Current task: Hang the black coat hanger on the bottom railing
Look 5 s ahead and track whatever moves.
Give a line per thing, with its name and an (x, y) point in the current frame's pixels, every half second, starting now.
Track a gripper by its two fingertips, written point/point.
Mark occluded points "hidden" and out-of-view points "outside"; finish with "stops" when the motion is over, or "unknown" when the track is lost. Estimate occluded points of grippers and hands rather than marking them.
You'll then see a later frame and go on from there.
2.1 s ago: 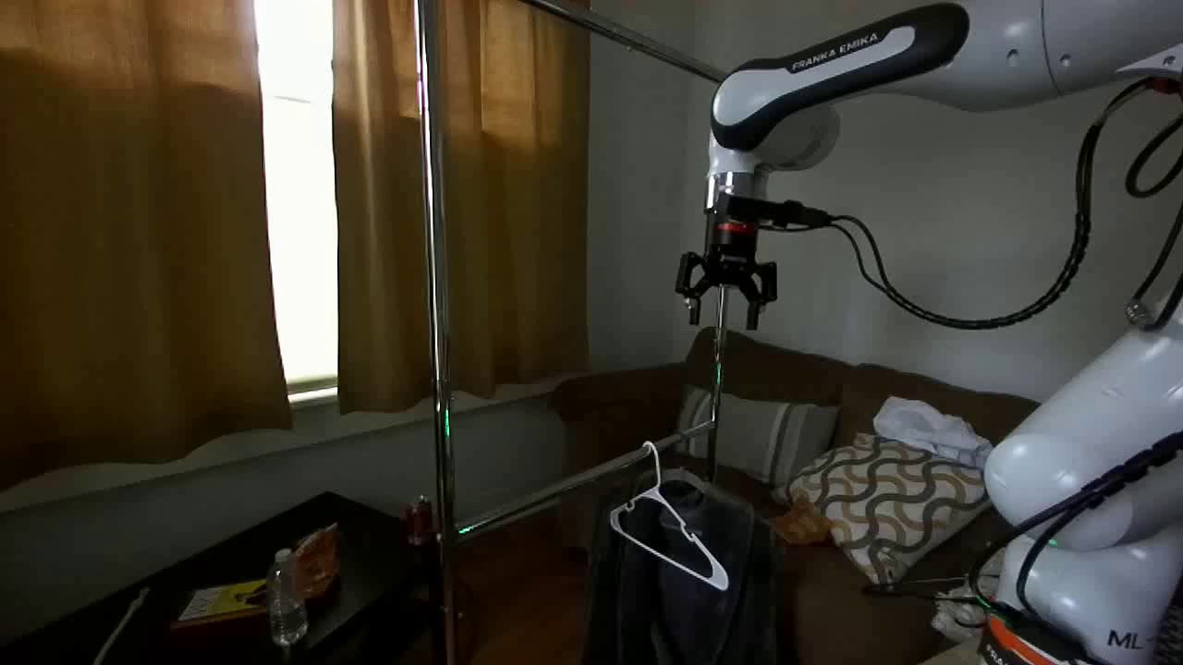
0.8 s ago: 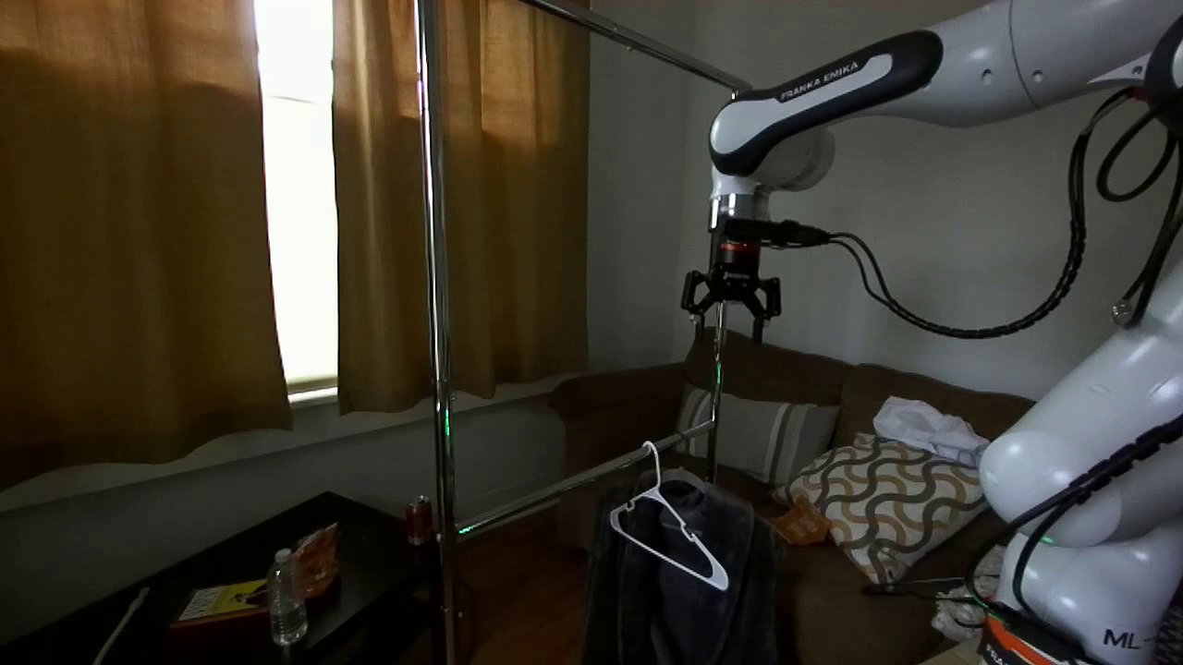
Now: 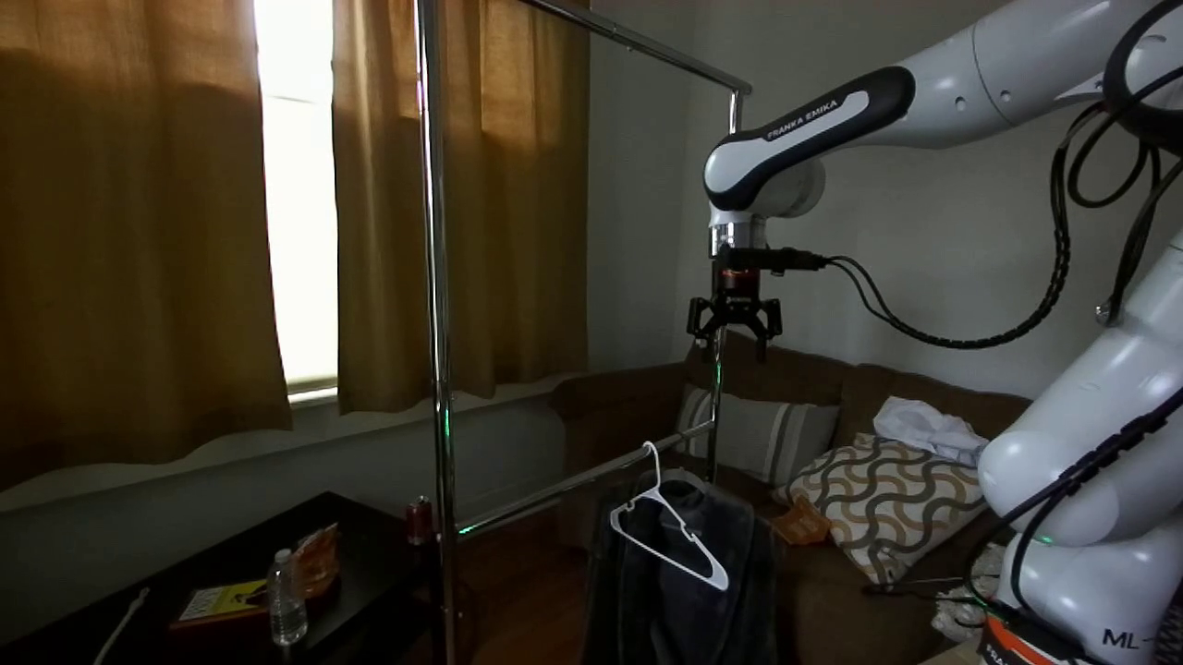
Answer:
gripper: (760, 363)/(710, 364) (817, 376)/(765, 378) (911, 414)/(853, 409) (922, 424)/(863, 418) (950, 449)/(894, 440) (988, 496)/(936, 485) (1026, 525)/(973, 512) (1023, 527)/(971, 514) (1021, 572)/(973, 559) (1033, 605)/(989, 586) (1018, 609)/(979, 588)

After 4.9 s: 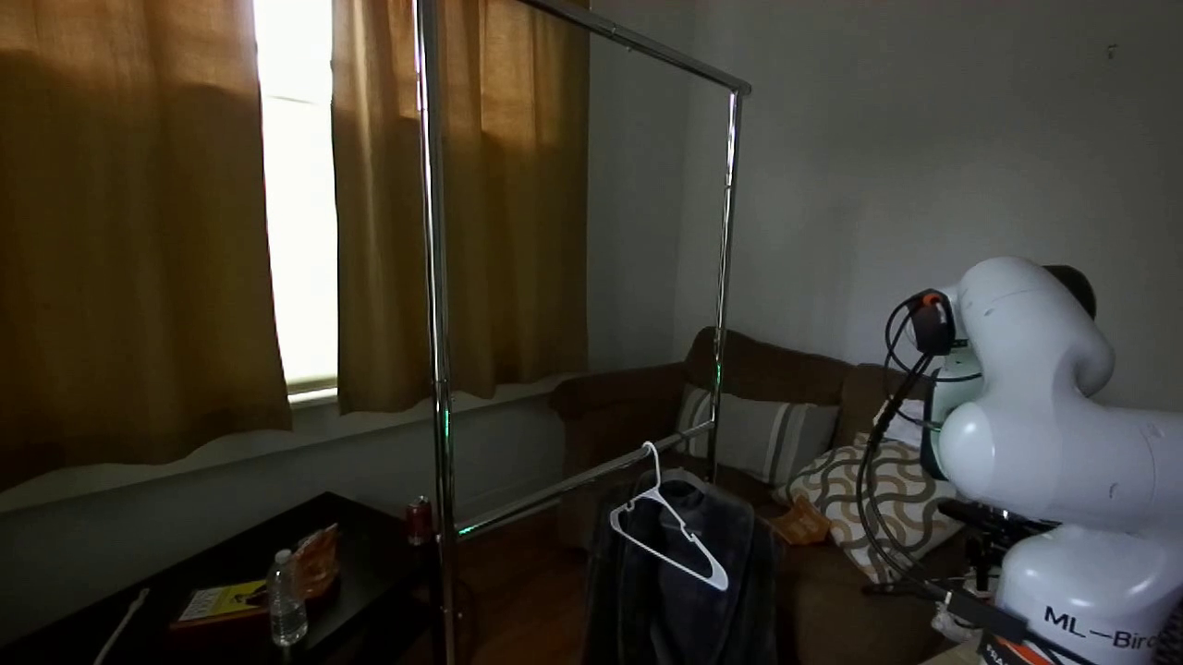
black coat hanger: (939, 587) (939, 587) (926, 586) (912, 570) (897, 542) (882, 512) (860, 485) (812, 454) (789, 437) (772, 450) (771, 453)
gripper: (1023, 611)/(985, 591) (1001, 605)/(973, 589) (984, 600)/(979, 598) (973, 584)/(969, 583) (951, 534)/(947, 533) (908, 493)/(904, 492) (906, 491)/(902, 491) (860, 462)/(856, 461) (834, 439)/(830, 438) (817, 455)/(813, 454) (811, 454)/(807, 454)

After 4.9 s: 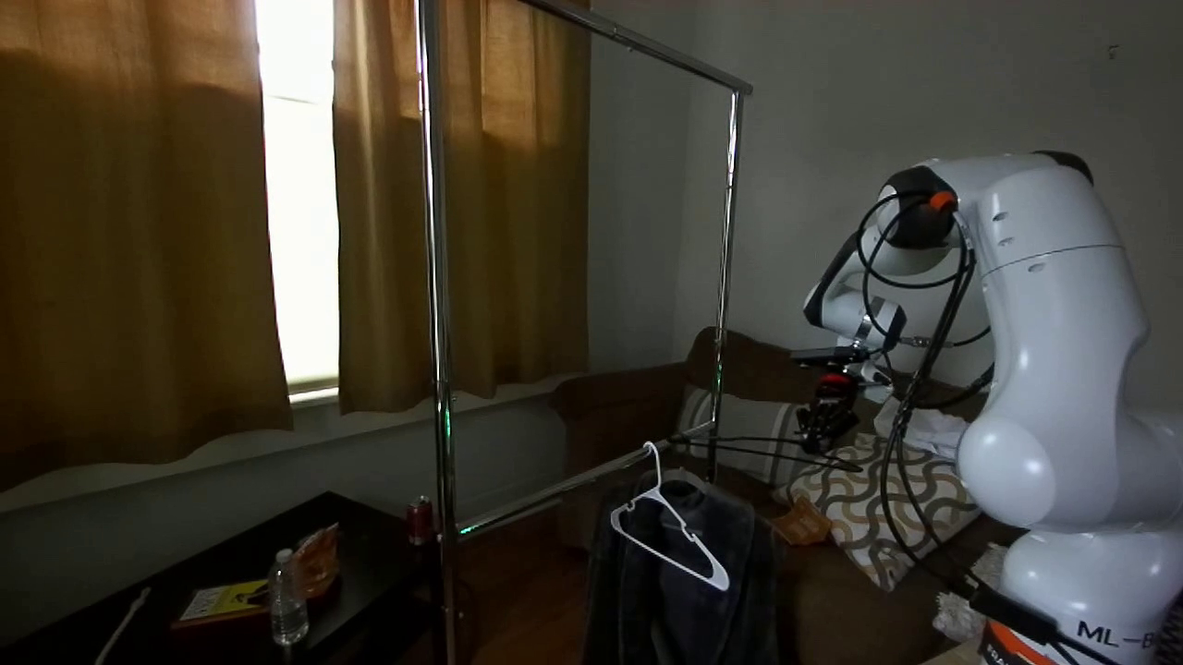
black coat hanger: (769, 451) (780, 464) (784, 471) (771, 472) (758, 473) (739, 478) (720, 482) (702, 487) (692, 495) (681, 500) (670, 501)
gripper: (813, 454)/(809, 454) (812, 464)/(809, 464) (797, 466)/(796, 467) (793, 467)/(791, 468) (770, 465)/(768, 466) (743, 467)/(742, 470) (721, 479)/(721, 482) (704, 474)/(704, 477) (691, 477)/(691, 480) (683, 488)/(683, 491) (669, 493)/(669, 496)

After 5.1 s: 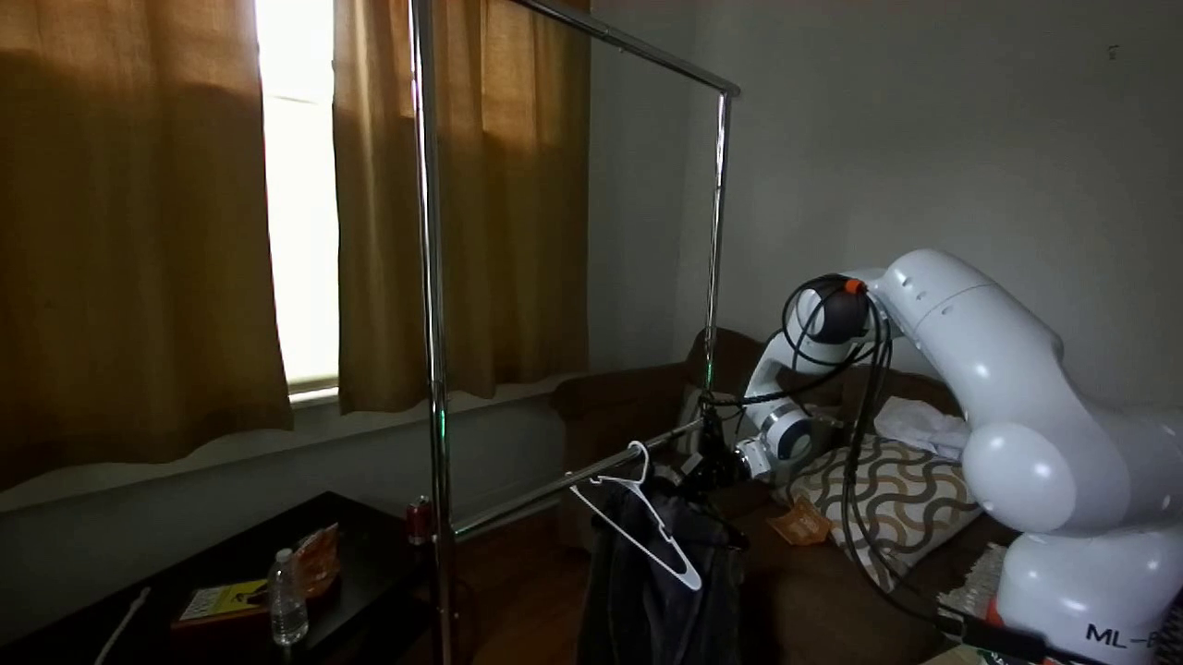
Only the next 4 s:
gripper: (665, 494)/(666, 497) (657, 499)/(657, 502) (660, 486)/(660, 505) (684, 476)/(683, 502) (712, 475)/(706, 488) (740, 467)/(727, 466) (774, 460)/(746, 451) (791, 457)/(752, 445) (789, 456)/(745, 443)

